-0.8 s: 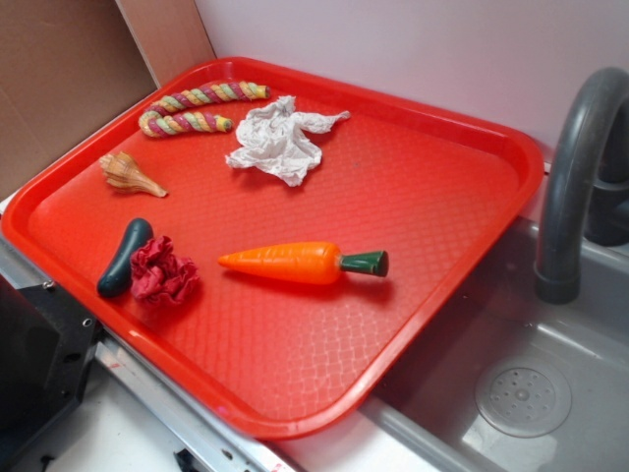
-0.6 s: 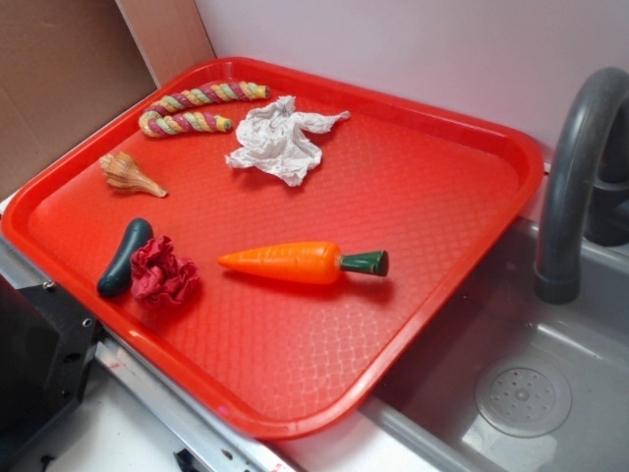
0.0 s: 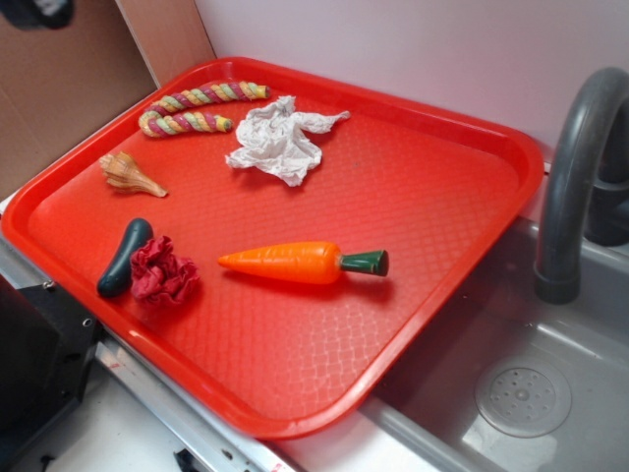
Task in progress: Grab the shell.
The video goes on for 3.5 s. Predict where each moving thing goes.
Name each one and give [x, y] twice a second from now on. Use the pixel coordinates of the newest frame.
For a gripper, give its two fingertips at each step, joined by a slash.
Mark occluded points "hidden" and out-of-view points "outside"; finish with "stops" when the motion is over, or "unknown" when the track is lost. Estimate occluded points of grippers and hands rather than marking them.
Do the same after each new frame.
tan spiral seashell: [128, 175] [128, 175] [128, 175] [128, 175] [131, 173] [134, 170] [132, 149] [120, 100]
robot's right gripper: outside/[56, 13] [20, 66]/[95, 53] [42, 101]/[111, 80] [67, 150]/[131, 139] [105, 167]/[163, 165] [117, 170]/[171, 163] [125, 165]/[166, 164] [130, 84]/[164, 102]

